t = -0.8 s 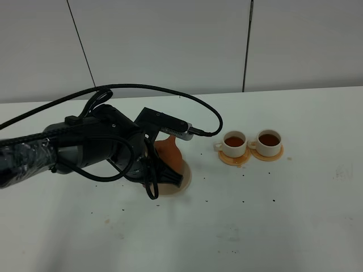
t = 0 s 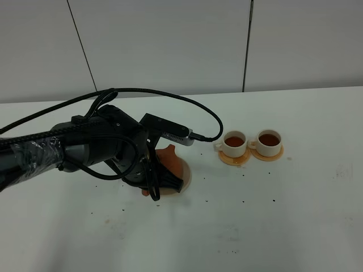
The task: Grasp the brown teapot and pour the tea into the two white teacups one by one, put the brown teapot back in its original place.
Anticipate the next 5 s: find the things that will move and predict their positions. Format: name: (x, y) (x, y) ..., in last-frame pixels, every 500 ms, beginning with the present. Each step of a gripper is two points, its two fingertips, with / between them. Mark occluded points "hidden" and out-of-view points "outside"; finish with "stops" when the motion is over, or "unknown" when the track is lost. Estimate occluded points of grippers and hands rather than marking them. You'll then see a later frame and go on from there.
black robot gripper: (146, 180)/(152, 182) (145, 180)/(152, 183) (143, 179)/(155, 184) (133, 172)/(151, 178) (120, 161)/(142, 169) (77, 156)/(103, 166) outside outside outside outside outside

